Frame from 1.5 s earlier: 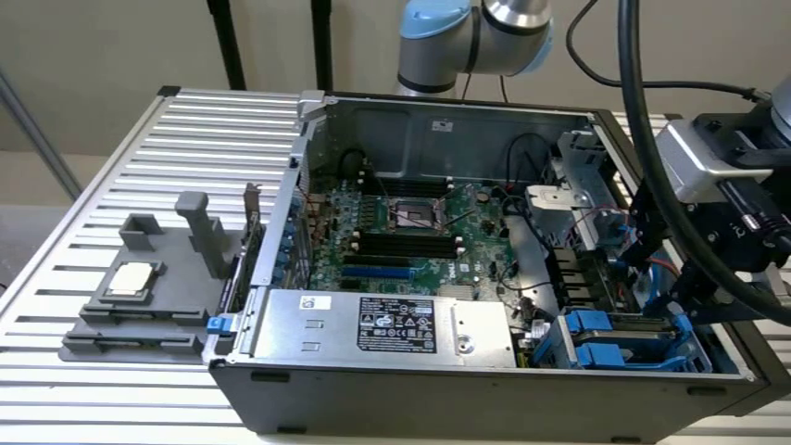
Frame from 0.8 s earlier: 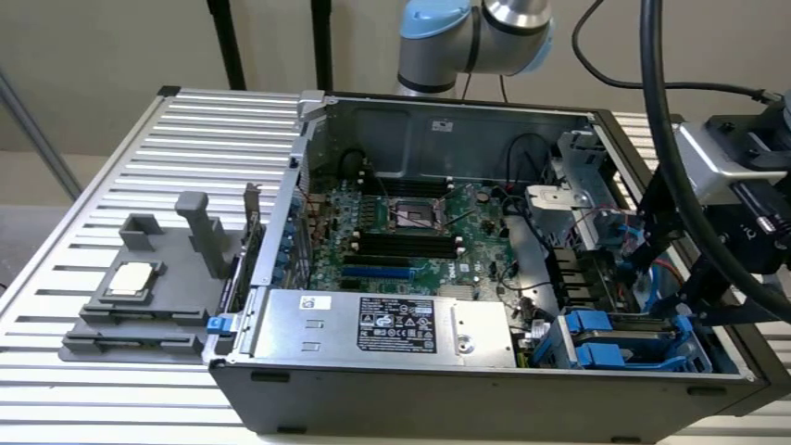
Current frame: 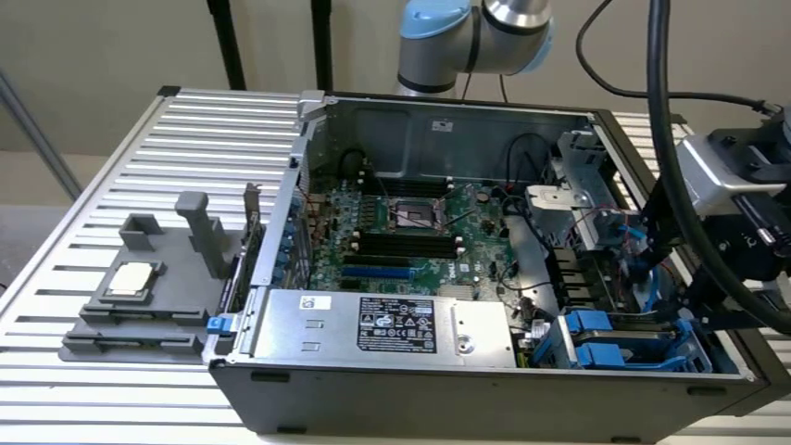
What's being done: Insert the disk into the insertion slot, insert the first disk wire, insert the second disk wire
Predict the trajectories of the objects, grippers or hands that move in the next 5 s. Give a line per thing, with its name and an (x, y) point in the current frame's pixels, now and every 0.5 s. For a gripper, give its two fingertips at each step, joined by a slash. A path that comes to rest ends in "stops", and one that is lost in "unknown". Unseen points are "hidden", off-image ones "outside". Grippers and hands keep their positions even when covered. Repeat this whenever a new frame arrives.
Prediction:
gripper: (639, 268)/(663, 313) (630, 261)/(653, 305) (626, 259)/(649, 303) (619, 257)/(641, 301) (622, 264)/(645, 309) (637, 268)/(661, 314) (652, 266)/(677, 312) (659, 267)/(684, 313) (644, 269)/(667, 315) (632, 268)/(654, 314) (635, 269)/(658, 316)

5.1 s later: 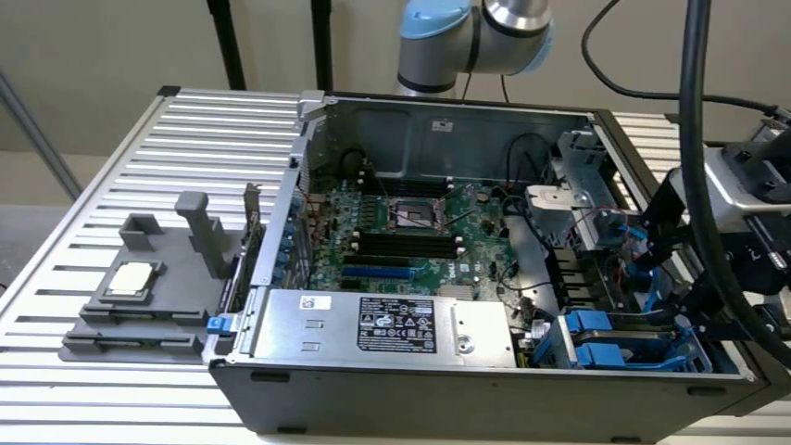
gripper: (637, 271)/(660, 318) (650, 279)/(673, 327) (657, 284)/(681, 333) (662, 285)/(687, 334) (663, 285)/(687, 334) (663, 287)/(686, 333) (664, 293)/(682, 328) (665, 297)/(680, 325) stops

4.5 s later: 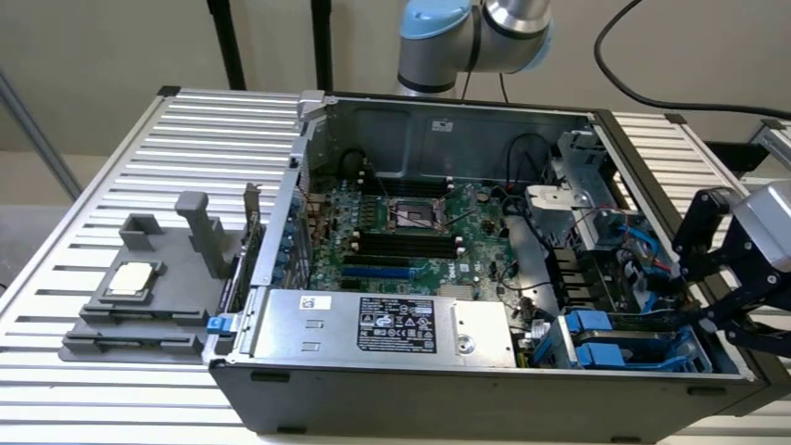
gripper: (665, 291)/(680, 319) (665, 291)/(680, 318) (669, 300)/(675, 310) (665, 301)/(669, 308) (645, 298)/(649, 305) (633, 298)/(637, 305) (636, 304)/(640, 311) (639, 311)/(642, 318) (639, 308)/(642, 316) (642, 306)/(645, 313) (646, 306)/(649, 313)

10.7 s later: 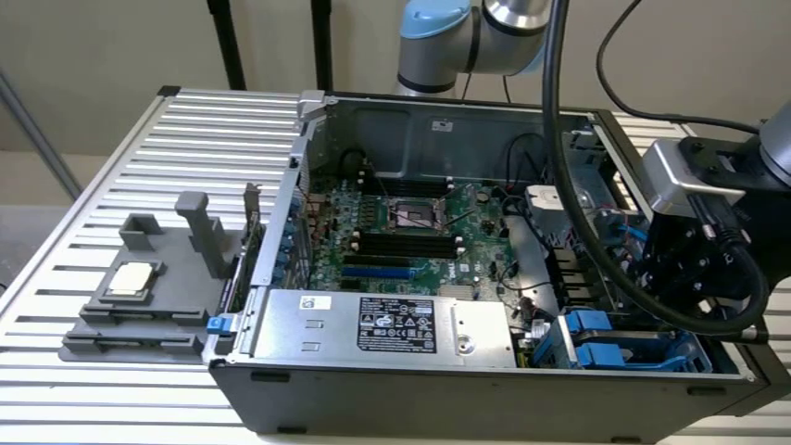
gripper: (639, 308)/(641, 315) (638, 308)/(640, 314) (638, 306)/(641, 313) (639, 306)/(641, 313) (639, 307)/(641, 313) (637, 307)/(639, 314) (636, 308)/(638, 314) (637, 301)/(642, 316) (648, 290)/(653, 305) stops

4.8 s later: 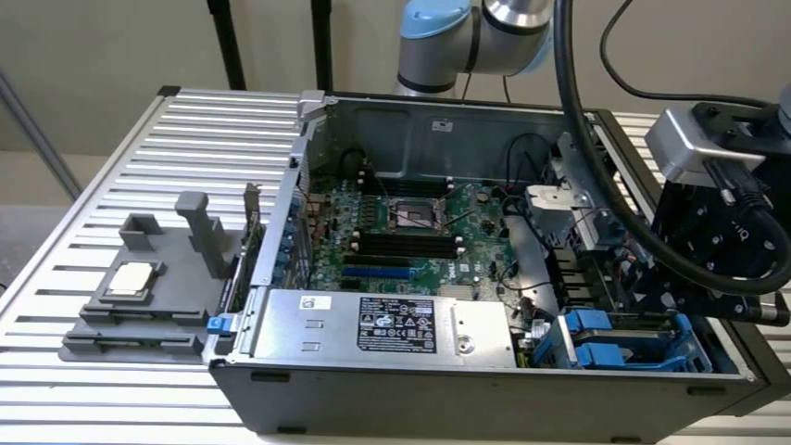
gripper: (645, 290)/(650, 305) (645, 290)/(650, 305) (645, 290)/(650, 305) (645, 290)/(650, 305) (647, 285)/(653, 300) (656, 272)/(662, 287) (657, 265)/(663, 280) (645, 248)/(651, 262) (644, 250)/(651, 264) (644, 255)/(651, 268) (647, 257)/(654, 270)

